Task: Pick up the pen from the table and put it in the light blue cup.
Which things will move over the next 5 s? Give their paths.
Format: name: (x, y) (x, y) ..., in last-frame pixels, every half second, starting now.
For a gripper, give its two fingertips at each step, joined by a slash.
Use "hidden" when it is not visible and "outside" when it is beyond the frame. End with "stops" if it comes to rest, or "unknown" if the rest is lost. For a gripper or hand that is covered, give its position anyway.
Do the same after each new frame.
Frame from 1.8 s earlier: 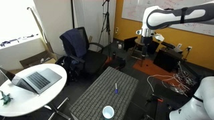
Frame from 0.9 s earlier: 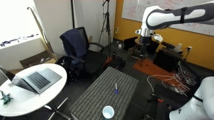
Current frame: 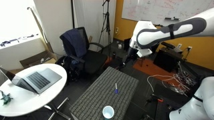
gripper: (131, 64)/(124, 66) (127, 70)/(120, 71) (126, 76)/(118, 77) (126, 76)/(118, 77) (126, 80)/(118, 81) (124, 83)/(116, 83) (122, 83)/(114, 82) (121, 85)/(113, 84) (121, 86)/(114, 86) stops

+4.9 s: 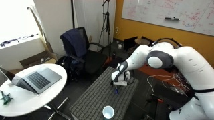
white pen with blue cap: (116, 88) (116, 88) (116, 88) (114, 88) (114, 87) (113, 85) hidden hidden hidden hidden (101, 84)
gripper: (120, 87)/(113, 87) (119, 88)/(112, 87) (117, 88)/(114, 88) (115, 88)/(114, 87) (114, 86)/(112, 86) (114, 84)/(112, 84) (111, 83)/(110, 83) (108, 83)/(107, 84) (107, 85)/(106, 86) (107, 84)/(105, 85) (101, 82)/(100, 83)

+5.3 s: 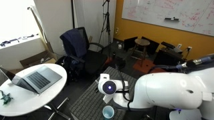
white pen with blue cap: (100, 86) (102, 91) (103, 96) (104, 99) (105, 102) (105, 104) (105, 105) (104, 107) hidden hidden hidden
gripper: (100, 85)/(99, 86) (102, 90)/(101, 92) (104, 95)/(102, 97) (105, 99)/(103, 100) (105, 101)/(103, 102) (105, 103)/(104, 105) (105, 104)/(103, 106) (104, 106)/(102, 108) (106, 104)/(101, 110) (108, 103)/(100, 110) (108, 98)/(100, 104)

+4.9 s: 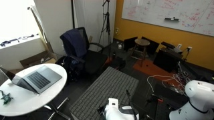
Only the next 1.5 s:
gripper: (108, 99)/(100, 106) (109, 93)/(100, 98) (110, 84)/(102, 88) (112, 77)/(104, 80)

